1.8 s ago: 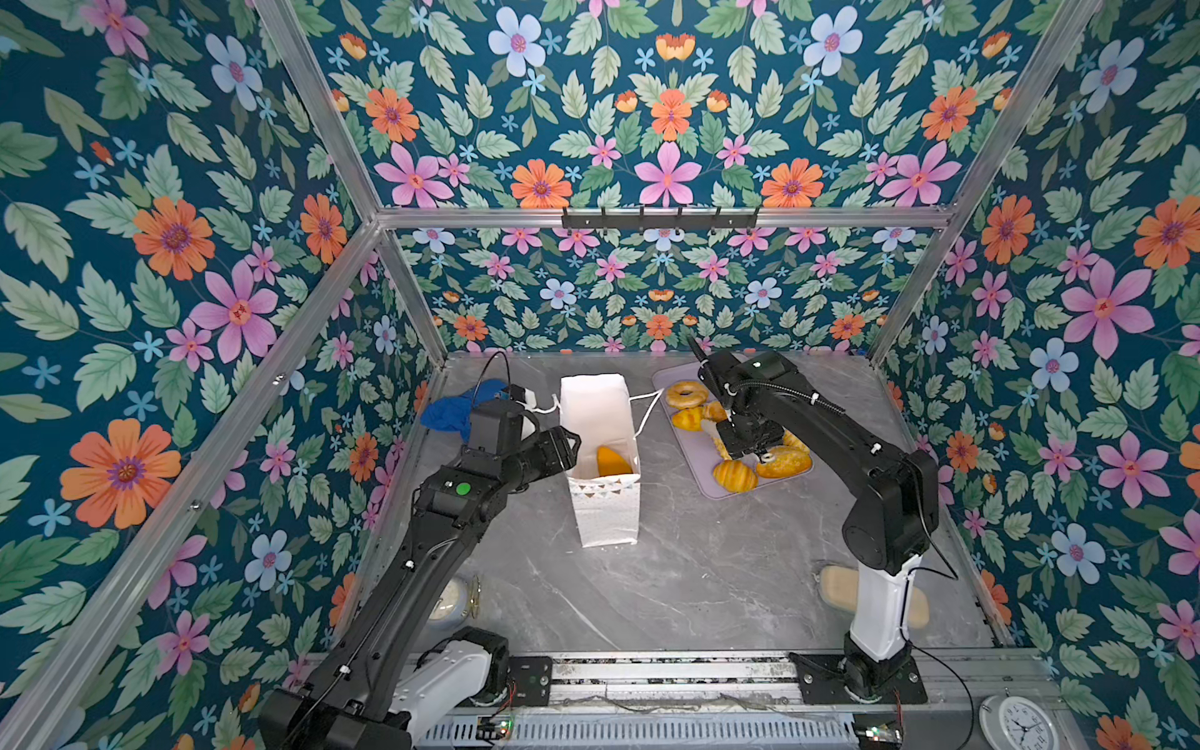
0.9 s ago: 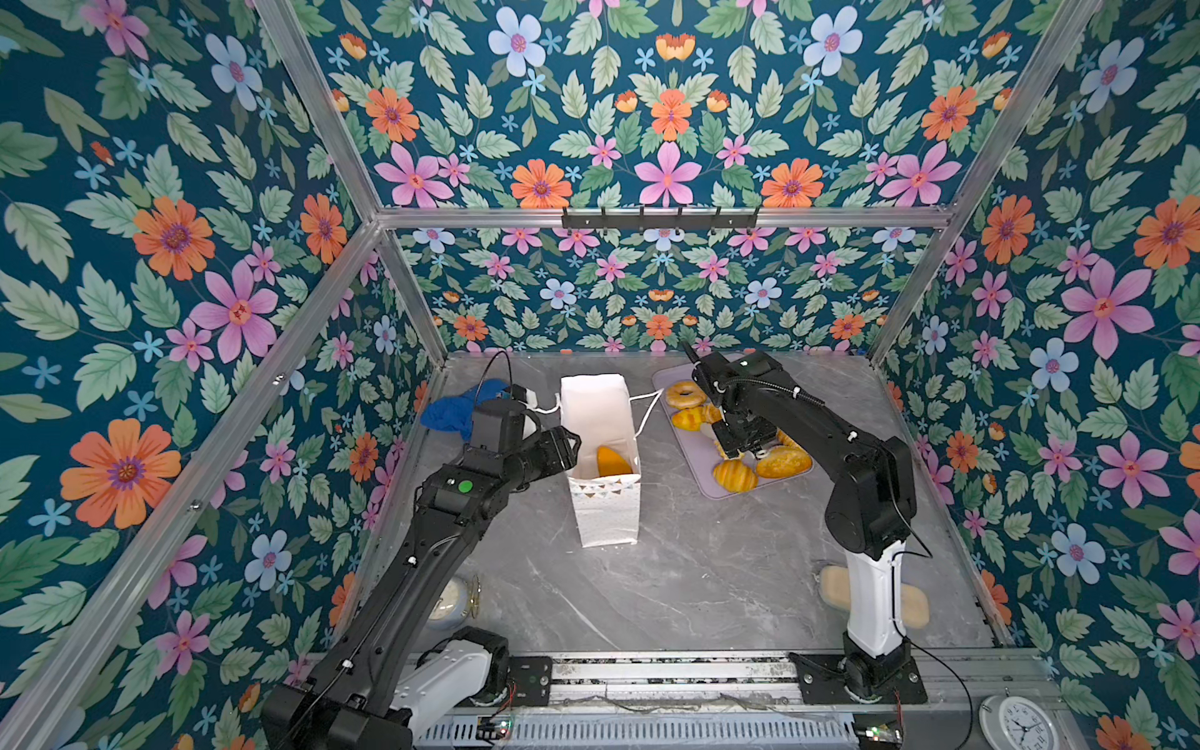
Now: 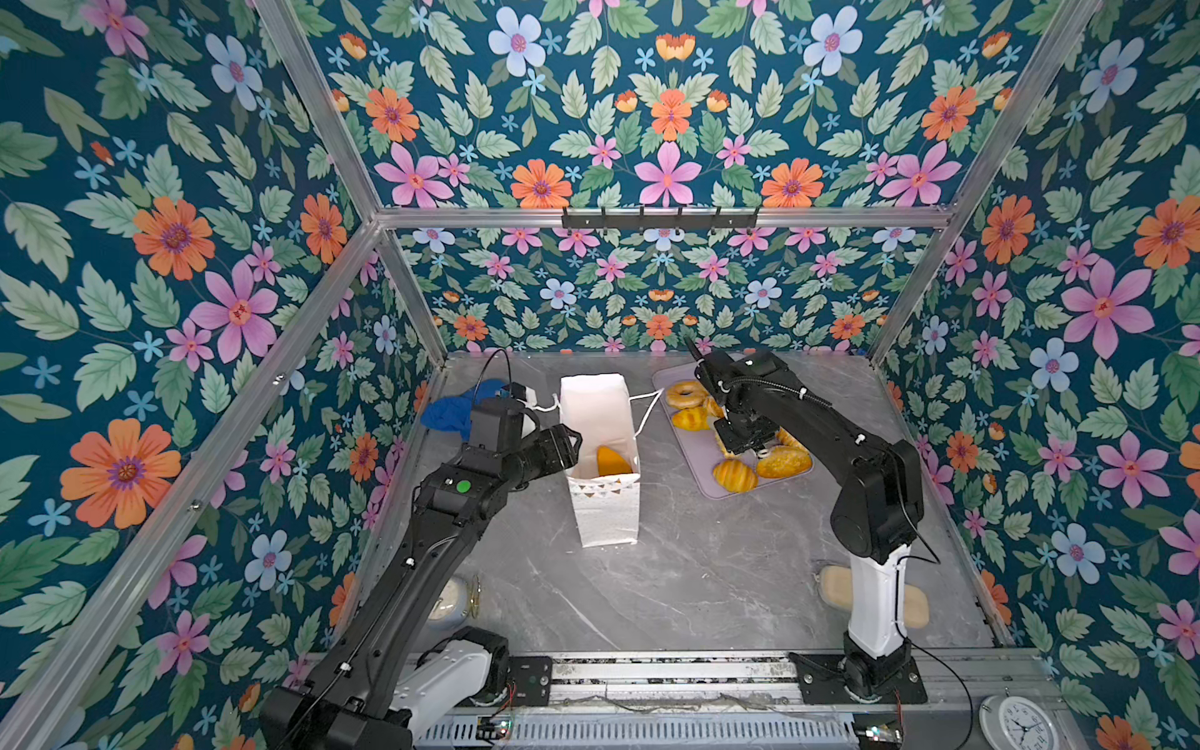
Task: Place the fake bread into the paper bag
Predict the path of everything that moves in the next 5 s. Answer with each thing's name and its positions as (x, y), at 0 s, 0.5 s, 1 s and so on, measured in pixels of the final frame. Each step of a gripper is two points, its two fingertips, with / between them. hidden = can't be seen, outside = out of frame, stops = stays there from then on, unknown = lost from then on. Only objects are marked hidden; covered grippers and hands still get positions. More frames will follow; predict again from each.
braided bread loaf: (716, 409) (720, 399) (721, 390) (722, 381) (721, 362) (713, 346) (688, 342) (649, 348) (623, 367) (606, 388) (609, 409)
robot's right gripper: (743, 450)/(758, 442) (744, 441)/(759, 435) (748, 432)/(764, 429) (749, 425)/(764, 422) (753, 410)/(768, 409) (749, 399)/(763, 399) (734, 393)/(746, 394) (697, 402)/(707, 403) (669, 411)/(680, 411) (654, 432)/(666, 430) (654, 448)/(666, 444)

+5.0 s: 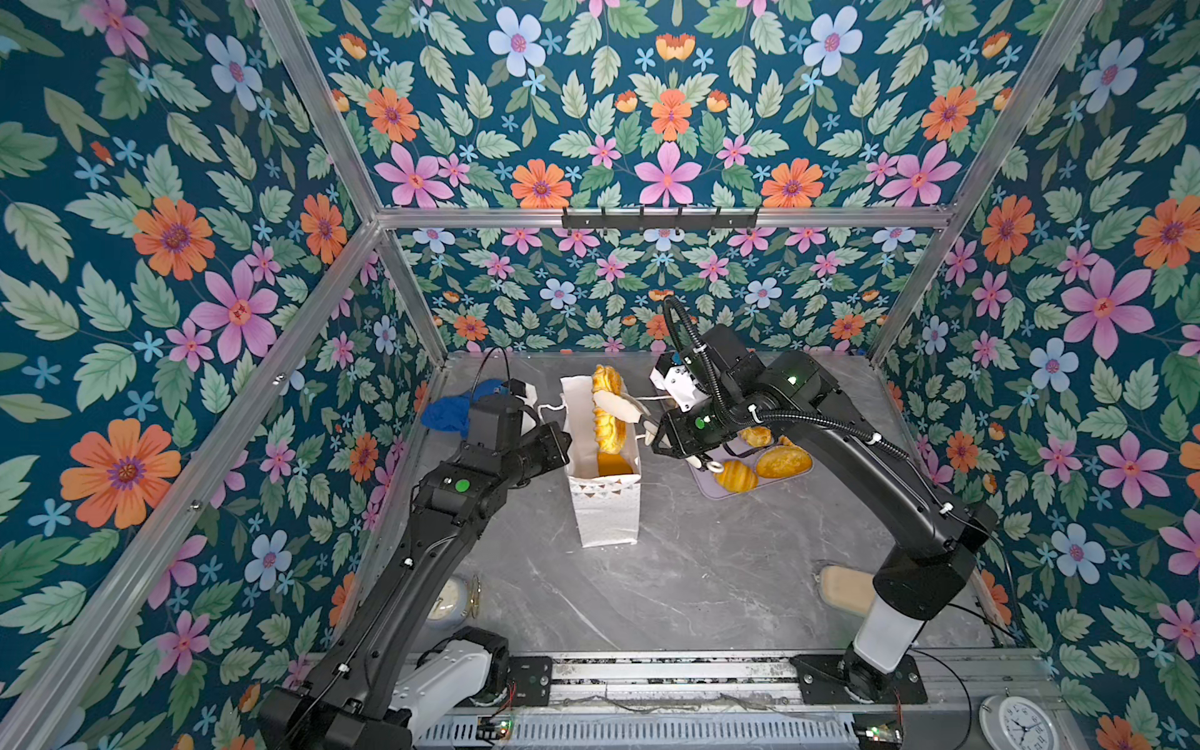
braided bread loaf: (609, 411) (614, 412) (612, 424) (608, 453) stops
robot's right gripper: (655, 448)/(667, 444) (658, 451)/(674, 446) (656, 450)/(676, 444) (658, 443)/(677, 436) (669, 428)/(688, 421) (718, 410)/(736, 407) (765, 421)/(785, 419) (781, 453)/(798, 450) (793, 458)/(811, 455) (794, 452)/(812, 448) (792, 449)/(811, 444)

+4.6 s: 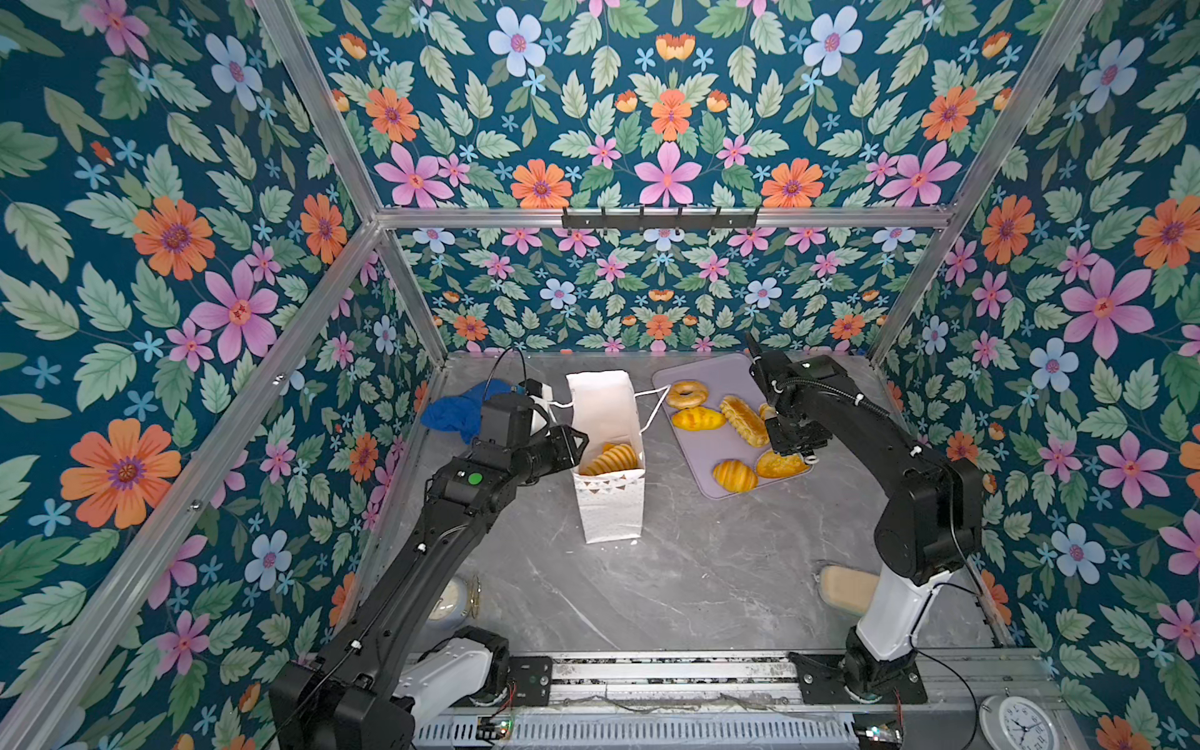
long ridged bread loaf: (782, 433) (781, 433) (781, 433) (780, 433) (778, 425) (776, 406) (773, 394) (765, 386) (758, 376) (756, 360) (755, 342)
robot's right gripper: (793, 452)/(811, 447) (793, 448)/(811, 443) (790, 452)/(807, 447) (792, 450)/(804, 447) (793, 439)/(804, 437) (793, 427)/(804, 425) (789, 423)/(800, 422) (780, 421)/(791, 421) (777, 415)/(788, 416) (778, 404)/(789, 405) (784, 392)/(795, 394)

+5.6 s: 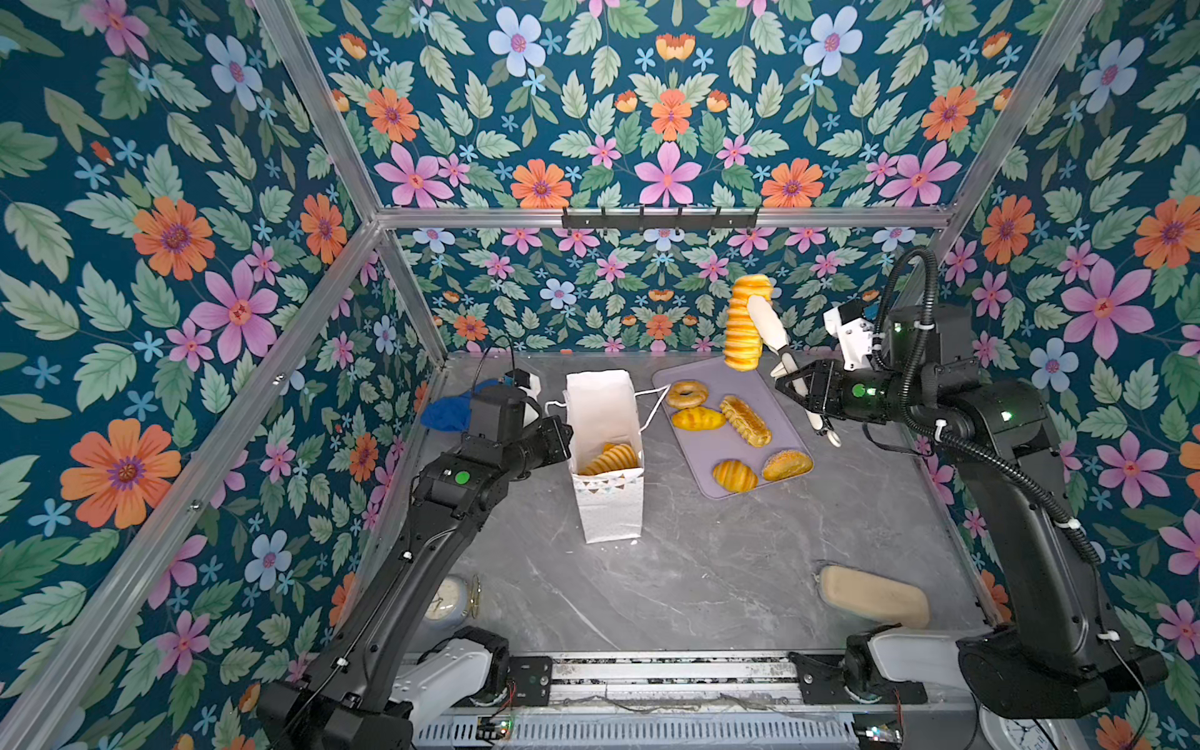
long ridged bread loaf: (746, 322) (709, 324) (672, 335) (638, 349) (619, 364) (610, 381) (608, 395) (607, 411) (608, 428) (605, 447) (593, 461)
robot's right gripper: (778, 383)/(787, 386) (749, 386)/(756, 389) (716, 396)/(723, 398) (684, 406)/(692, 407) (663, 418)/(672, 418) (654, 431)/(664, 431) (649, 448)/(659, 447) (648, 460)/(659, 457) (647, 465)/(660, 461) (646, 463)/(664, 457) (648, 457)/(664, 452)

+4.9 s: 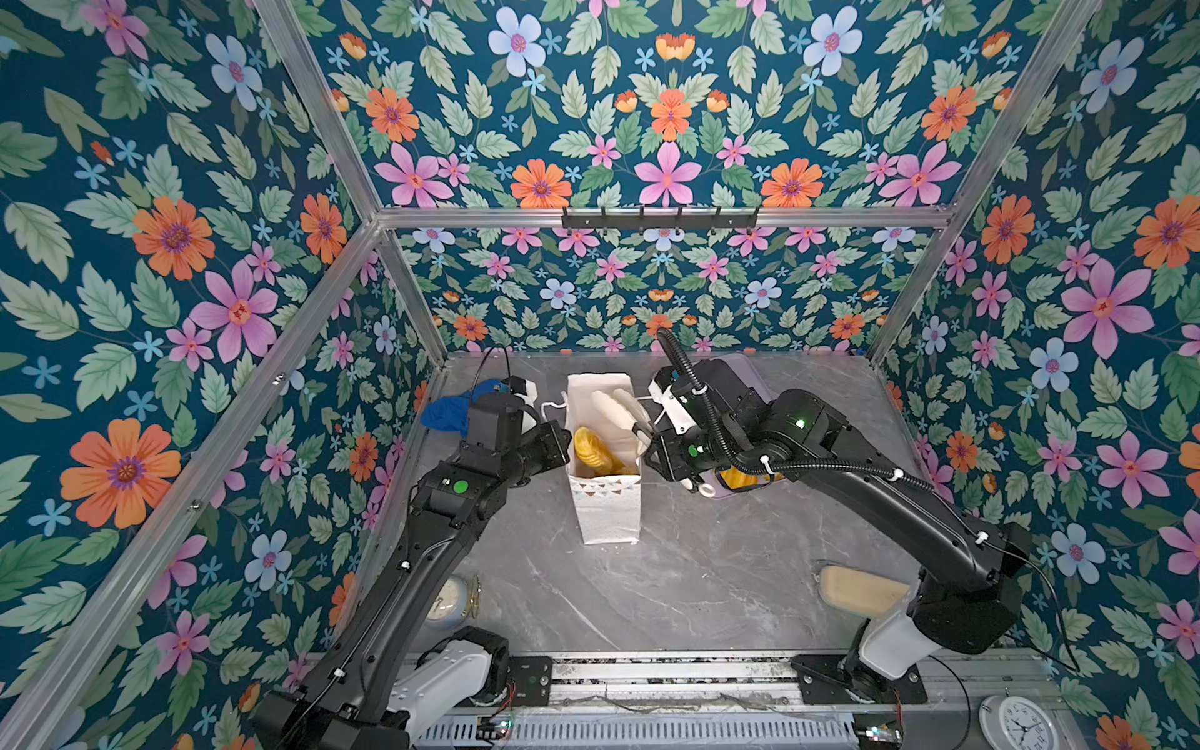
robot's right gripper: (647, 459)/(664, 454) (653, 449)/(670, 444) (689, 434)/(705, 430) (761, 445)/(777, 445) (773, 485)/(788, 489) (788, 503)/(803, 508) (808, 506)/(821, 517) (808, 502)/(820, 515) (806, 504)/(817, 519) (802, 499)/(814, 515) (798, 493)/(810, 510)

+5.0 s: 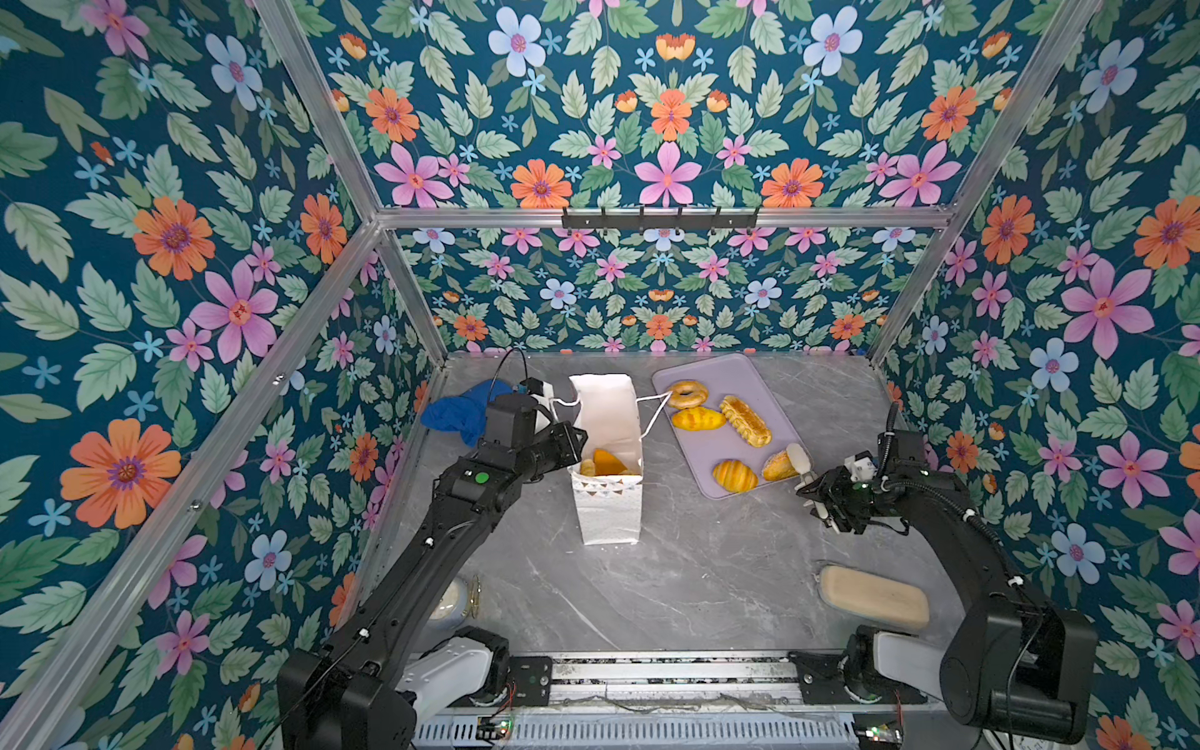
baguette slice: (782, 465) (778, 463) (777, 462) (775, 456) (773, 446) (769, 452) (776, 458) (780, 459) (785, 453) (788, 440) (791, 425)
robot's right gripper: (798, 493)/(809, 510) (798, 492)/(806, 504) (799, 493)/(805, 501) (798, 487)/(804, 495) (797, 483)/(802, 491) (793, 483)/(799, 490) (793, 483)/(805, 498) (790, 489)/(799, 501) (795, 487)/(801, 495) (797, 476)/(804, 483) (800, 471)/(808, 478)

